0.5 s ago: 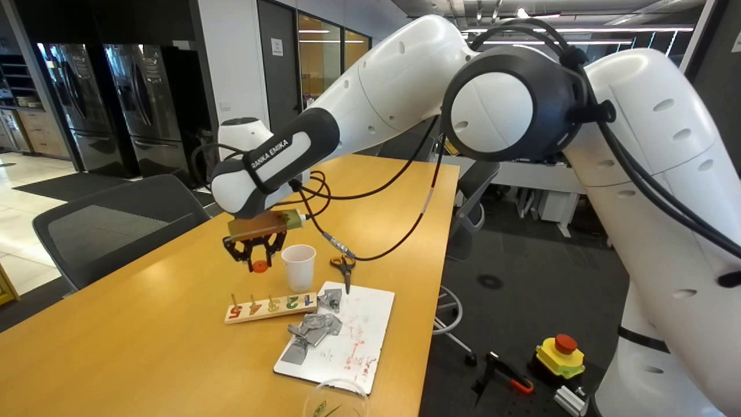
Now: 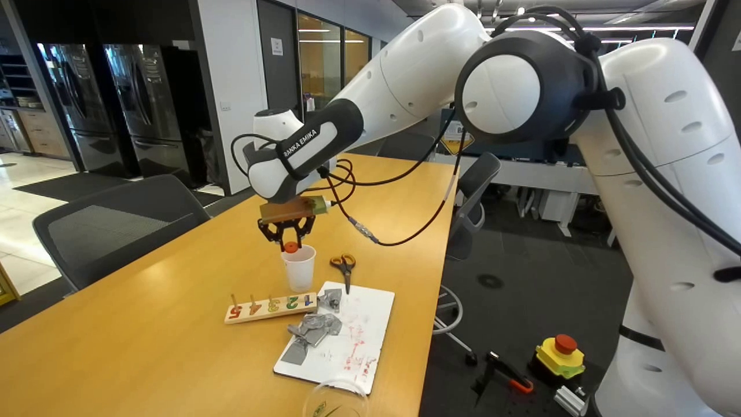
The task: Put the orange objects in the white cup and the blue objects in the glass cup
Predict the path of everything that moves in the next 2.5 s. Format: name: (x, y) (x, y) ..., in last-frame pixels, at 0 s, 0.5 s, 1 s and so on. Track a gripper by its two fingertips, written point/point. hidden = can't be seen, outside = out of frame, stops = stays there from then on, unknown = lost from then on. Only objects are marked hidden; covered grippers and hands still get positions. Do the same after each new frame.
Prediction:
gripper: (299, 245)/(284, 249) (307, 251)/(292, 254) (324, 244)/(292, 253) (355, 232)/(323, 246) (390, 223)/(360, 240) (444, 224)/(413, 241)

